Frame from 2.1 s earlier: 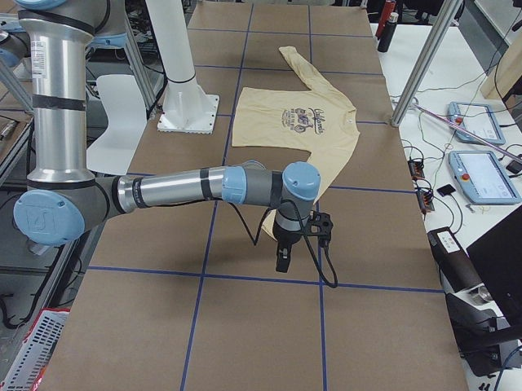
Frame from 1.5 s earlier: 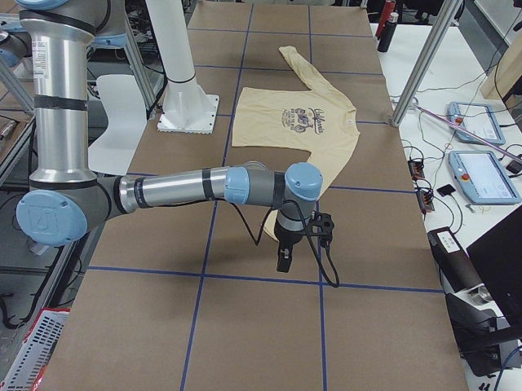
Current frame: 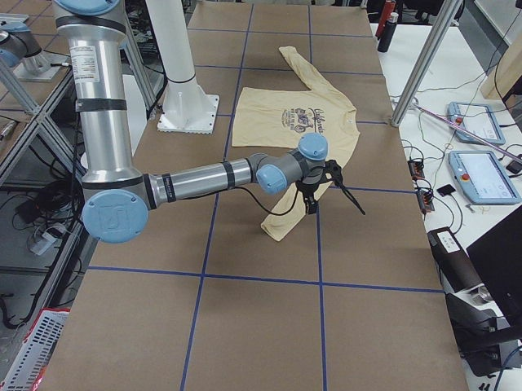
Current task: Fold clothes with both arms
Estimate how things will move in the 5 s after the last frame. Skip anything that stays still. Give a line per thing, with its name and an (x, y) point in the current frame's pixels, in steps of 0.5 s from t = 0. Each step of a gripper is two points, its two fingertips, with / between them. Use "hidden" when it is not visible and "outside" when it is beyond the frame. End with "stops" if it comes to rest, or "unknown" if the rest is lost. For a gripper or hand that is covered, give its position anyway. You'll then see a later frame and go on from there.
robot's right gripper: (301, 190)/(308, 212) (287, 207)/(292, 229) (283, 211)/(287, 232) (280, 214)/(283, 236) (274, 218)/(277, 240) (274, 221)/(276, 243) (273, 224)/(275, 241) (272, 228)/(273, 238) (272, 220)/(272, 220) (279, 199)/(279, 199) (306, 148)/(306, 148)

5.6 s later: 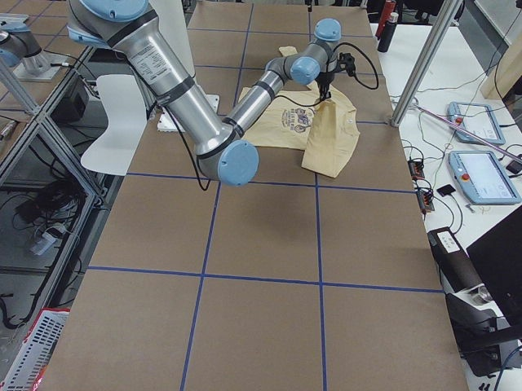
robot's left gripper: (316, 7)/(310, 13) (316, 8)/(310, 14) (317, 8)/(311, 14) (317, 9)/(311, 14) (318, 8)/(312, 14) (320, 8)/(314, 14) (316, 19)/(313, 26) (301, 29)/(298, 36) (290, 32)/(289, 40) (288, 39)/(288, 47) (290, 44)/(290, 52)
robot's right gripper: (322, 100)/(322, 101) (329, 83)/(330, 83) (325, 92)/(325, 92) (323, 91)/(323, 92) (325, 79)/(327, 90) (329, 76)/(329, 91) (330, 90)/(330, 105) (324, 107)/(326, 121) (318, 116)/(321, 131) stops

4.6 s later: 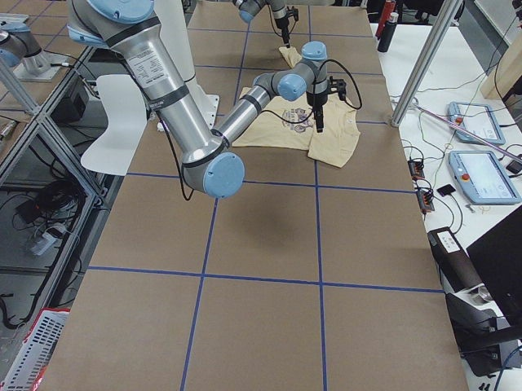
robot's left gripper: (289, 41)/(288, 49) (290, 44)/(290, 52) (289, 44)/(289, 51) (288, 45)/(288, 51) (287, 47)/(287, 52) (287, 49)/(287, 49) (285, 49)/(285, 49) (293, 54)/(293, 54) (312, 53)/(312, 53) (324, 49)/(324, 49) (327, 50)/(327, 50)
robot's right gripper: (318, 117)/(320, 132) (318, 116)/(320, 132) (318, 116)/(320, 131) (318, 116)/(320, 131) (318, 116)/(321, 131) (319, 116)/(321, 131) (320, 116)/(322, 132) (321, 123)/(323, 138) (315, 136)/(318, 152) (313, 139)/(316, 155) (313, 141)/(316, 157)

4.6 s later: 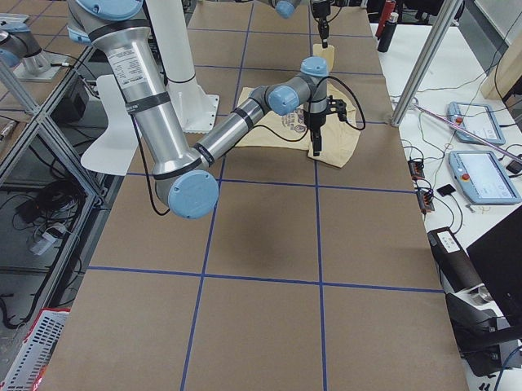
robot's left gripper: (325, 49)/(325, 49) (326, 52)/(326, 52) (319, 63)/(319, 63) (323, 73)/(323, 73) (318, 93)/(318, 93) (312, 109)/(312, 109) (310, 115)/(309, 117) (310, 108)/(308, 110) (297, 85)/(295, 87) (288, 65)/(286, 66) (285, 57)/(282, 57)
robot's right gripper: (313, 140)/(316, 156) (312, 141)/(315, 157) (313, 142)/(315, 158) (312, 143)/(315, 159) (313, 145)/(315, 161) (312, 146)/(315, 162) (314, 147)/(316, 163) (312, 142)/(315, 158) (301, 126)/(301, 143) (277, 120)/(275, 138) (251, 128)/(248, 145)

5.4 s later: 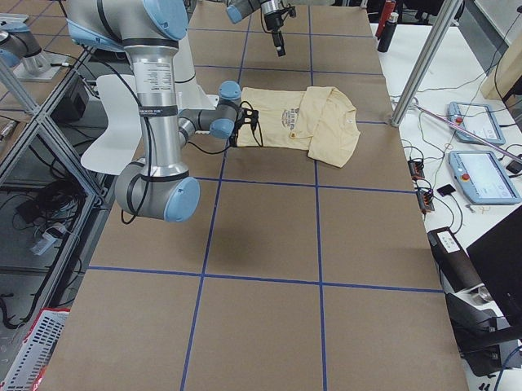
robot's left gripper: (284, 56)/(282, 57) (284, 57)/(282, 58) (284, 57)/(282, 58) (284, 57)/(282, 58) (284, 57)/(282, 58) (272, 64)/(271, 67) (254, 75)/(253, 80) (250, 78)/(249, 85) (249, 82)/(248, 90) stops
robot's right gripper: (238, 130)/(236, 146) (237, 134)/(234, 149) (237, 137)/(235, 149) (236, 140)/(236, 143) (236, 139)/(236, 140) (237, 133)/(236, 133) (238, 128)/(238, 129) (240, 128)/(240, 128) stops

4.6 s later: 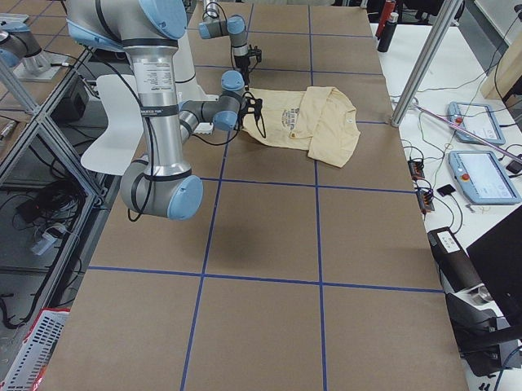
robot's left gripper: (248, 84)/(248, 91) (248, 86)/(248, 93) (249, 86)/(248, 93) (248, 86)/(248, 93) (248, 87)/(248, 93) (248, 88)/(248, 93) (248, 87)/(248, 93) (248, 88)/(248, 92) (245, 91)/(245, 92) (244, 87)/(244, 87) (243, 80)/(243, 80)

